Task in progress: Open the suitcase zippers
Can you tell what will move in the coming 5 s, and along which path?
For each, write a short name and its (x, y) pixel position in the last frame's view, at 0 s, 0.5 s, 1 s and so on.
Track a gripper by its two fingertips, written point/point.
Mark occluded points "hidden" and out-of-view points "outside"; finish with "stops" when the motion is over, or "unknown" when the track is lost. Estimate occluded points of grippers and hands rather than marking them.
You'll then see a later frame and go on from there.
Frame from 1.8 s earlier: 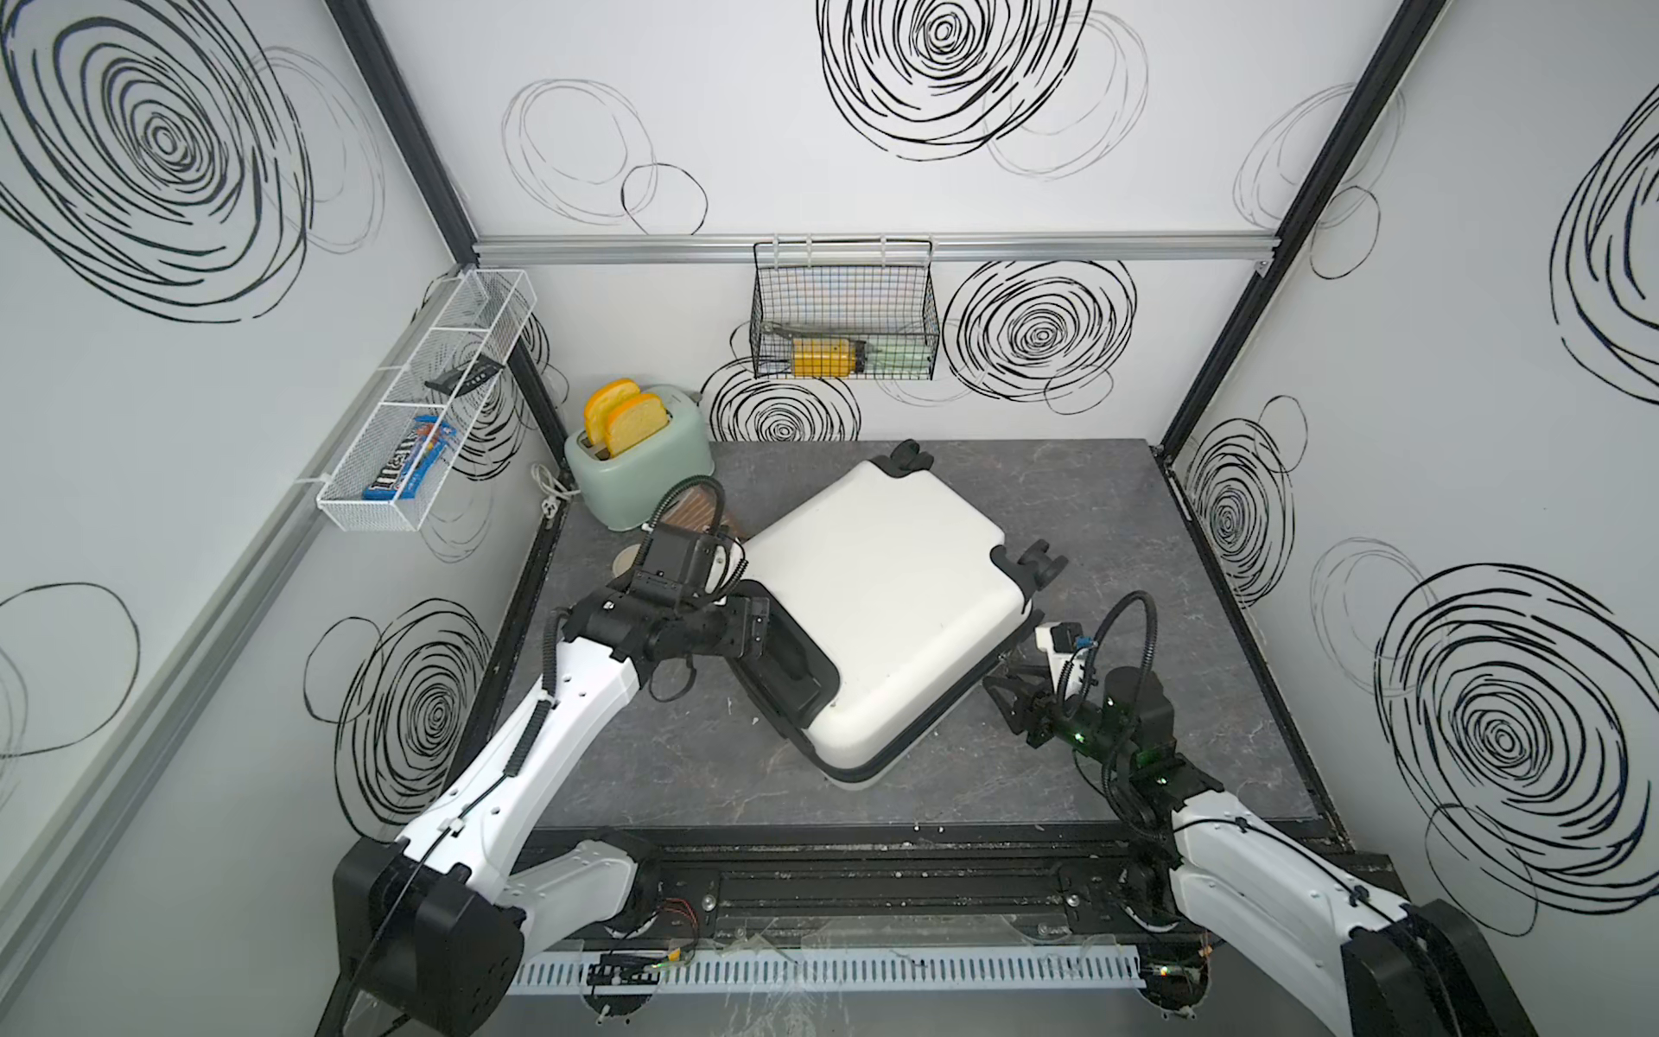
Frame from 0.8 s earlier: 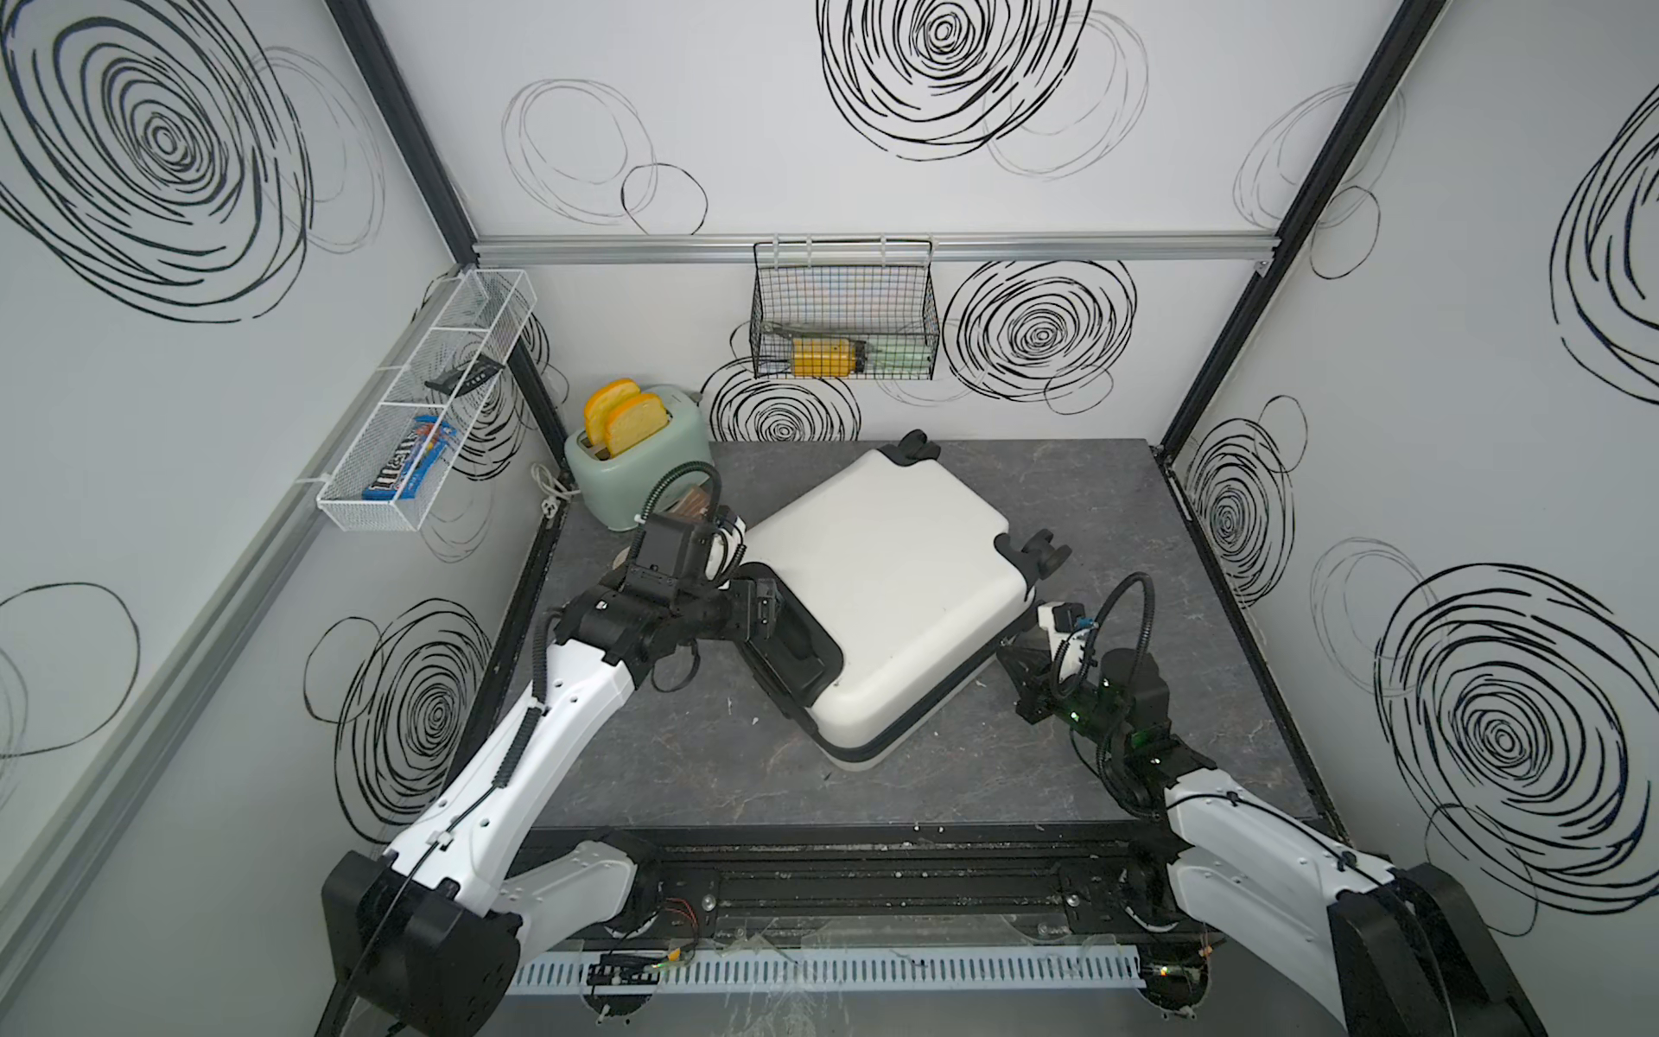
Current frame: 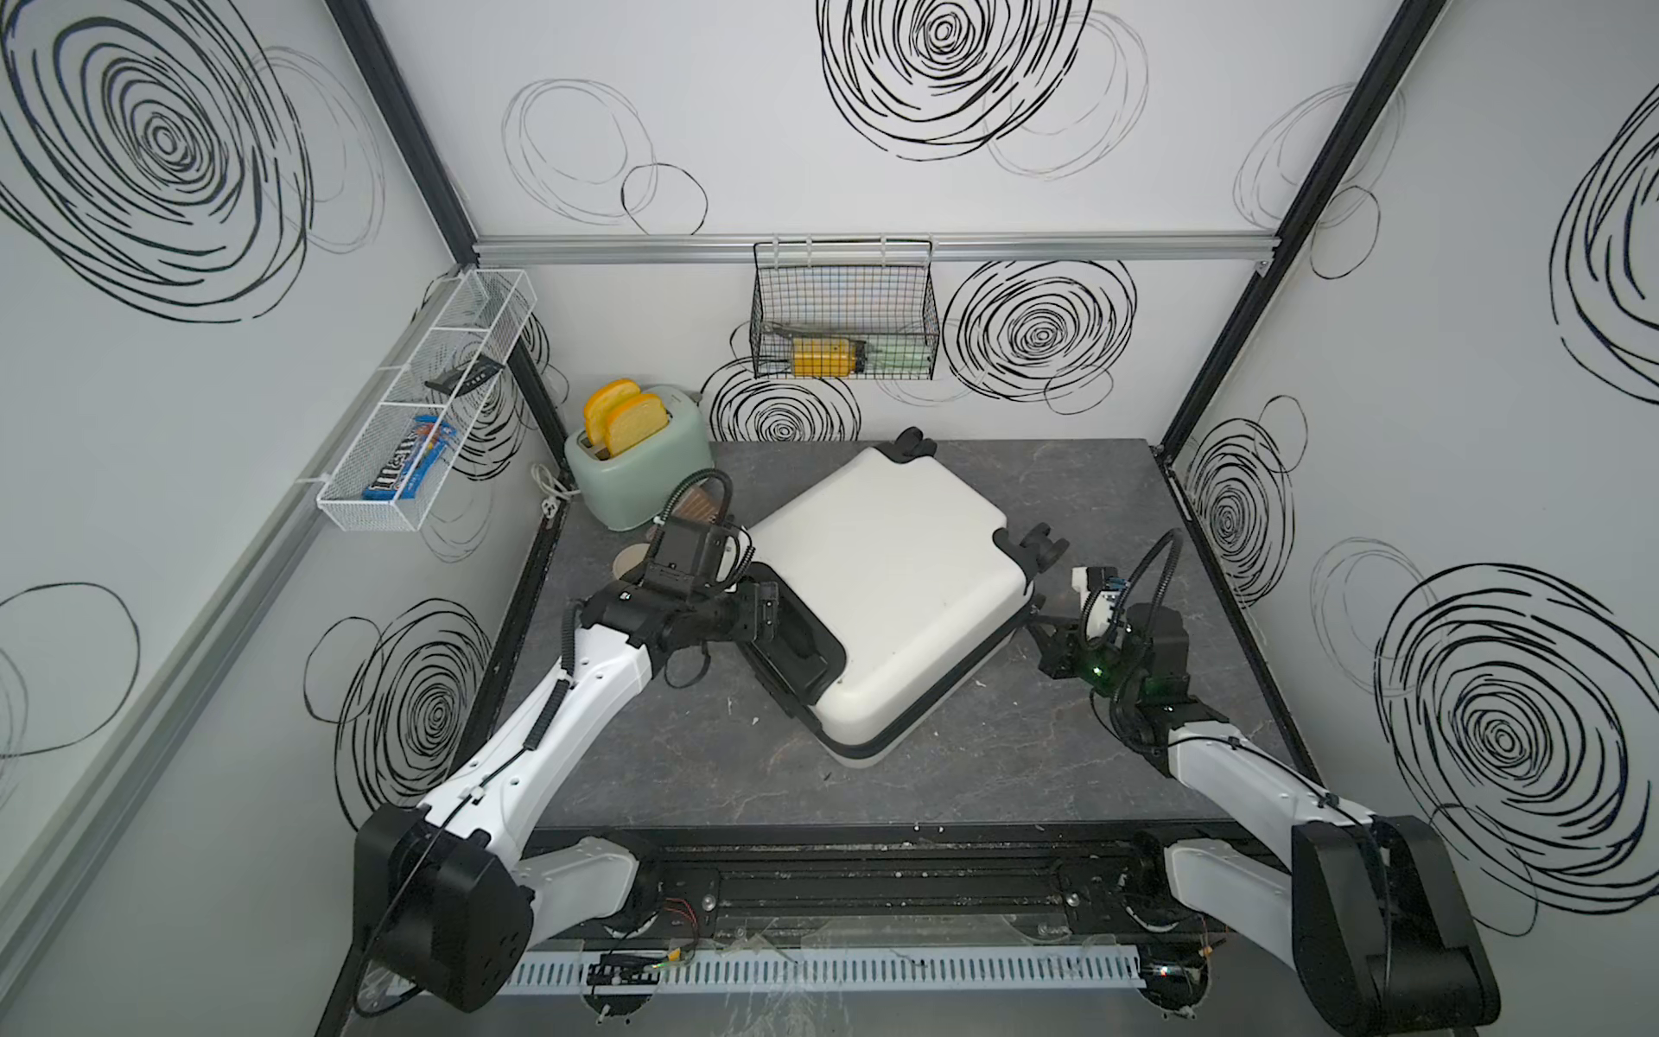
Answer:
robot's left gripper: (724, 611)/(778, 611) (718, 596)/(773, 600) (722, 528)/(779, 541) (995, 498)/(1042, 550) (1041, 542)/(1080, 592) (1032, 550)/(1059, 595) (984, 549)/(1012, 600) (1025, 552)/(1057, 604) (1029, 564)/(1060, 614) (1039, 578)/(1053, 604) (1035, 585)/(1048, 611)
robot's right gripper: (1031, 619)/(1031, 619) (1005, 636)/(1006, 636) (1005, 659)/(1005, 659) (1007, 660)/(1008, 659) (1007, 669)/(1007, 668) (999, 674)/(999, 674) (978, 688)/(978, 688) (983, 685)/(983, 685) stops

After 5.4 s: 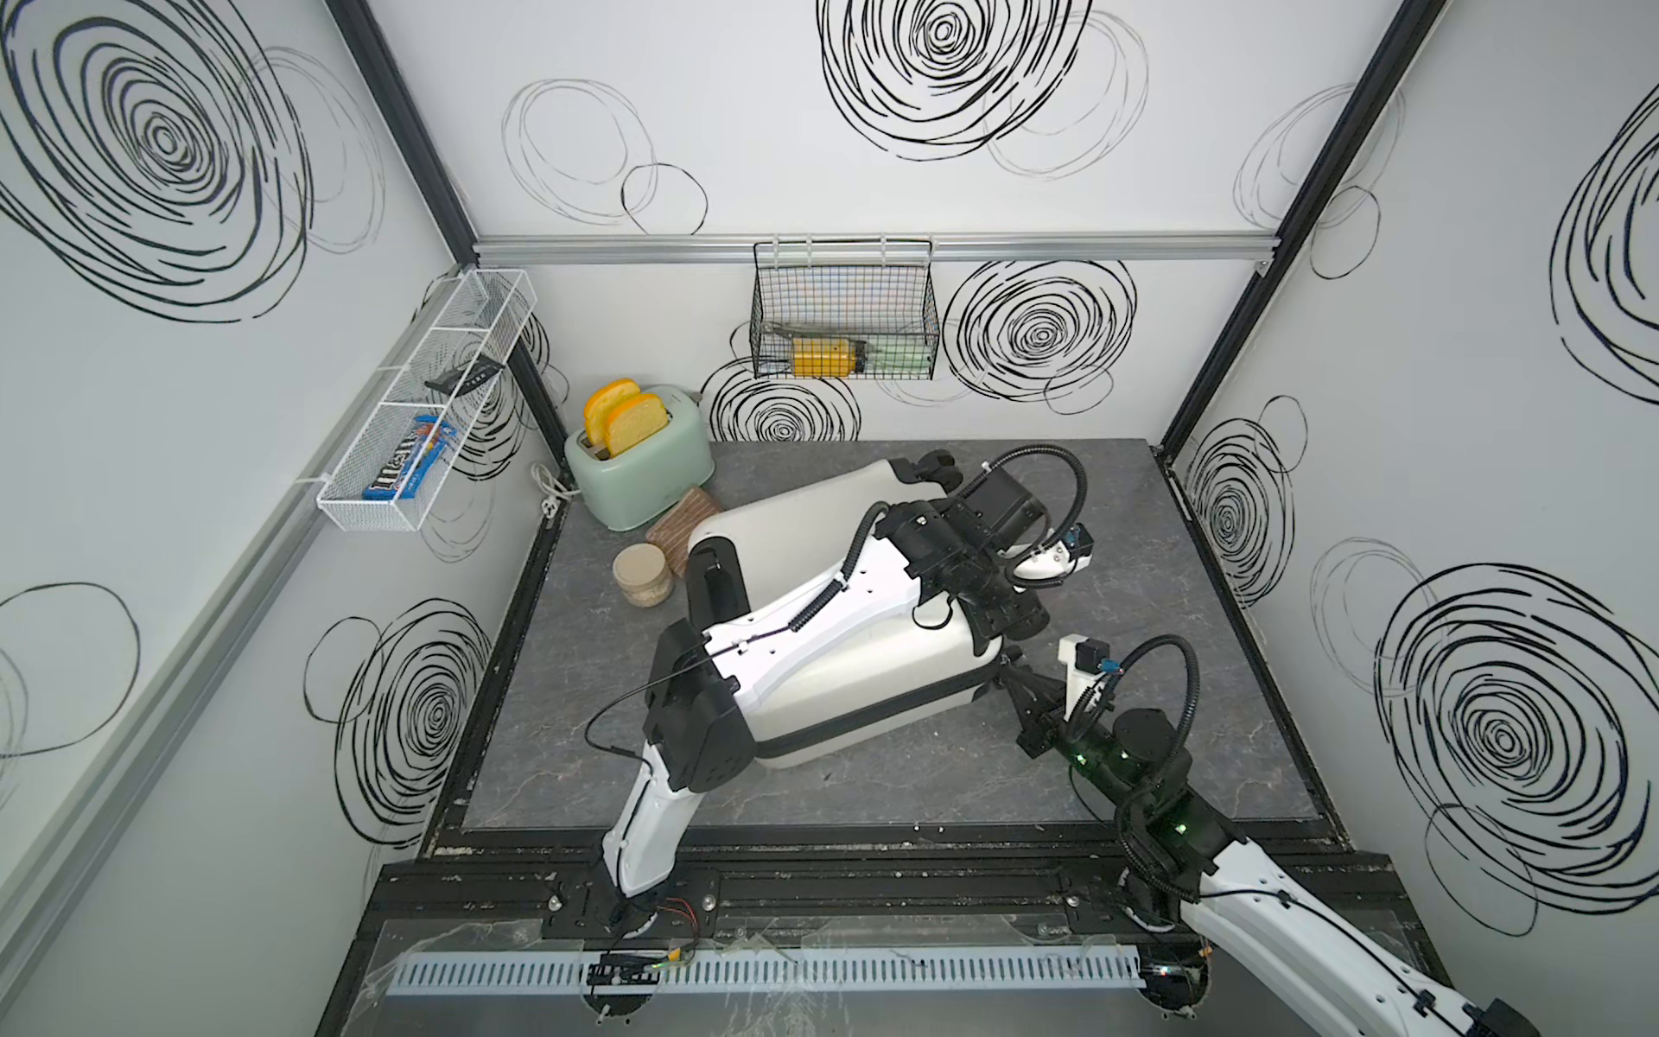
white hard-shell suitcase: (848, 609) (835, 612) (824, 625) (826, 641) (831, 648) (832, 651) (832, 651) (832, 649) (832, 646) (845, 637) (878, 618)
robot's left gripper: (1019, 592)/(1032, 619) (1010, 605)/(1022, 634) (1001, 642)/(1007, 673) (996, 700)/(994, 735) (991, 699)/(989, 735) (927, 591)/(954, 660) (814, 580)/(856, 629) (797, 590)/(840, 636) (785, 582)/(832, 625) (687, 519)/(759, 541) (691, 608)/(753, 615)
robot's right gripper: (1005, 672)/(1005, 671) (1003, 649)/(1003, 649) (981, 625)/(982, 625) (987, 593)/(987, 593) (1010, 561)/(1027, 563) (1006, 604)/(1035, 576) (982, 700)/(994, 635) (981, 777)/(975, 708) (973, 730)/(976, 700) (974, 582)/(989, 559) (1098, 517)/(1118, 520)

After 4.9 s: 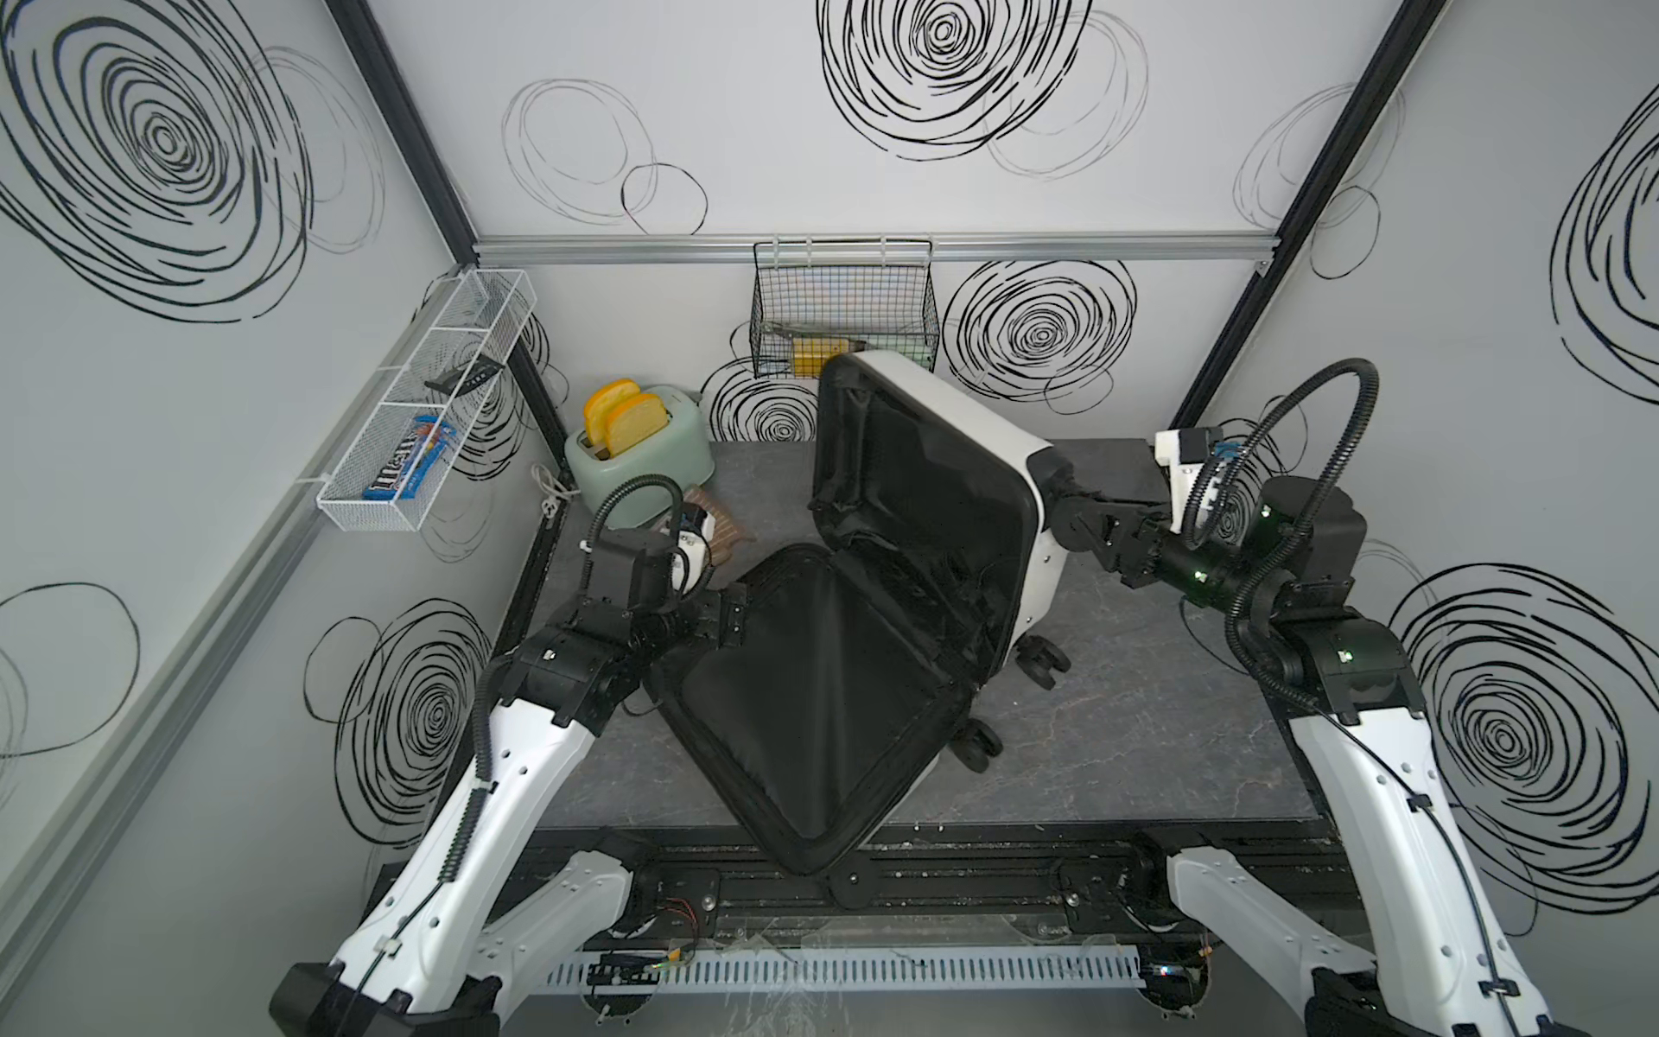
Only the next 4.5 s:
white hard-shell suitcase: (879, 614) (878, 627) (912, 627) (923, 619) (923, 612) (916, 590) (923, 586) (925, 586) (919, 582) (912, 576)
robot's left gripper: (687, 584)/(751, 594) (704, 630)/(762, 631) (733, 616)/(789, 619) (745, 614)/(801, 616) (755, 590)/(808, 589) (750, 543)/(802, 542) (742, 524)/(797, 522) (647, 565)/(712, 555) (625, 614)/(688, 604) (633, 592)/(696, 586)
robot's right gripper: (1072, 506)/(1092, 503) (1129, 539)/(1146, 550) (1176, 533)/(1186, 550) (1186, 516)/(1192, 534) (1175, 510)/(1180, 528) (1162, 519)/(1167, 536) (1202, 535)/(1210, 570) (1136, 521)/(1189, 546) (1064, 613)/(1122, 618) (1063, 593)/(1122, 596)

